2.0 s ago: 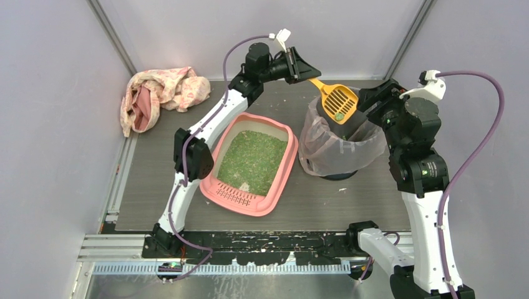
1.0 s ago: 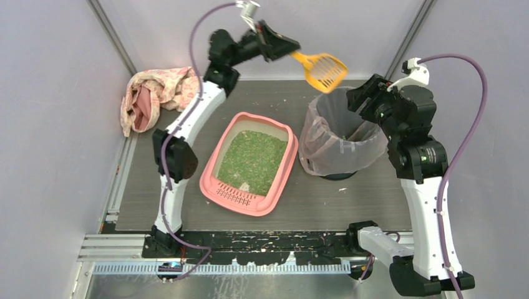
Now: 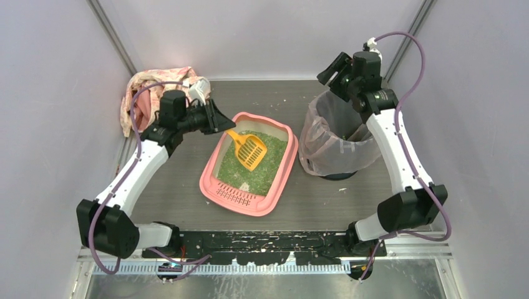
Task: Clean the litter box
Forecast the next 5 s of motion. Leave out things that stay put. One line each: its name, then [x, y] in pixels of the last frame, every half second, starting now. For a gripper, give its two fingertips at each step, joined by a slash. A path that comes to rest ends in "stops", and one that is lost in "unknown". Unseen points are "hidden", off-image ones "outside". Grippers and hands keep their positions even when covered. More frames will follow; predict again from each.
yellow slotted litter scoop: [247, 149] [248, 150] [259, 139] [255, 151] [256, 157] [264, 157] [265, 157] [261, 154] [250, 150] [237, 142] [243, 139]
small green litter clump: hidden hidden hidden hidden hidden hidden hidden [272, 158] [262, 154] [249, 143] [253, 137]
robot's left gripper: [232, 124]/[234, 124] [229, 129]/[232, 129] [241, 122]/[243, 120] [240, 126]/[242, 125] [244, 136]/[246, 135] [255, 138]/[257, 137] [256, 140]/[257, 139] [244, 134]/[245, 132] [232, 132]/[234, 129] [214, 127]/[214, 125] [219, 126]/[219, 123]
robot's right gripper: [320, 76]/[334, 87] [329, 75]/[342, 88] [331, 76]/[343, 89] [333, 76]/[345, 89] [334, 77]/[346, 89] [336, 80]/[349, 92] [335, 84]/[347, 96] [334, 87]/[347, 99] [334, 90]/[346, 103] [336, 93]/[348, 106] [336, 100]/[347, 112]

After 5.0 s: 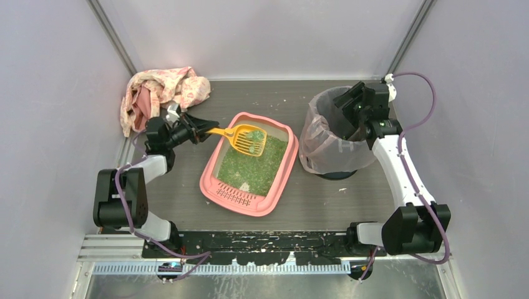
yellow slotted litter scoop: [243, 139] [238, 141] [249, 150] [257, 143] [276, 105] [310, 83] [335, 94] [334, 97] [293, 50] [255, 100] [248, 149]
small green litter clump: [254, 136] [246, 141] [255, 153] [262, 146] [279, 108] [313, 86] [342, 120] hidden hidden hidden hidden
robot's left gripper: [218, 125]/[218, 123] [213, 130]/[213, 128] [224, 136]/[223, 133] [230, 130]/[230, 127] [245, 93]/[245, 90] [287, 58]/[288, 56] [317, 67]/[319, 66] [322, 70]/[322, 72] [271, 29]/[271, 28] [233, 105]/[235, 103] [228, 138]/[238, 132]
robot's right gripper: [336, 100]/[347, 112] [337, 105]/[348, 117] [337, 105]/[348, 118] [338, 101]/[349, 114] [346, 70]/[354, 85] [360, 66]/[366, 82] [364, 72]/[372, 89] [361, 81]/[370, 97] [359, 86]/[368, 102] [357, 89]/[365, 104] [350, 96]/[357, 112]

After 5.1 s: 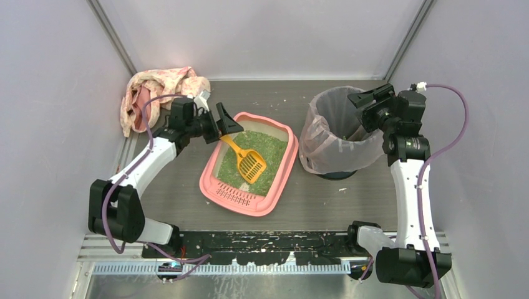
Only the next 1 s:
robot's left gripper: [227, 136]/[242, 128] [208, 142]/[227, 133] [187, 139]/[206, 125]

